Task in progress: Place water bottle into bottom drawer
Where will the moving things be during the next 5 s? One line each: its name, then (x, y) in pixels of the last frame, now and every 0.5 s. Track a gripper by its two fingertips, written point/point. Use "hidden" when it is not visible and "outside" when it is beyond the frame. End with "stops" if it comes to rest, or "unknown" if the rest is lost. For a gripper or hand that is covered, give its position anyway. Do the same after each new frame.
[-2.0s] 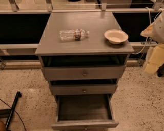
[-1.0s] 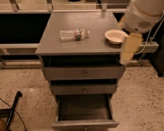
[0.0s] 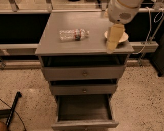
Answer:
clear plastic water bottle: (74, 35) (74, 35) (74, 35) (74, 35) (74, 35) (74, 35) (74, 35) (74, 35) (76, 34) (83, 37) (97, 52)
robot gripper with yellow fingers: (110, 52)/(104, 16) (99, 47)/(95, 19) (89, 42)/(87, 22) (81, 39)/(80, 25) (77, 40)/(76, 27) (77, 41)/(76, 28) (76, 42)/(75, 31) (76, 42)/(75, 31) (78, 40)/(77, 29) (85, 44)/(84, 32) (99, 59)/(97, 46)

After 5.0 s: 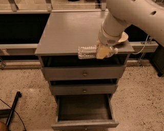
clear plastic water bottle: (97, 52) (99, 73) (98, 84) (98, 88) (98, 98) (97, 101) (96, 103) (98, 104) (99, 108) (98, 111) (98, 112)
robot gripper with yellow fingers: (99, 59)/(97, 46) (100, 79)/(99, 67) (100, 90)/(98, 79) (99, 93)/(98, 82) (99, 104)/(99, 93) (98, 106)/(99, 96) (96, 109)/(98, 100) (98, 109)/(99, 100) (100, 113)/(100, 104) (98, 115)/(98, 107) (98, 116)/(98, 108)

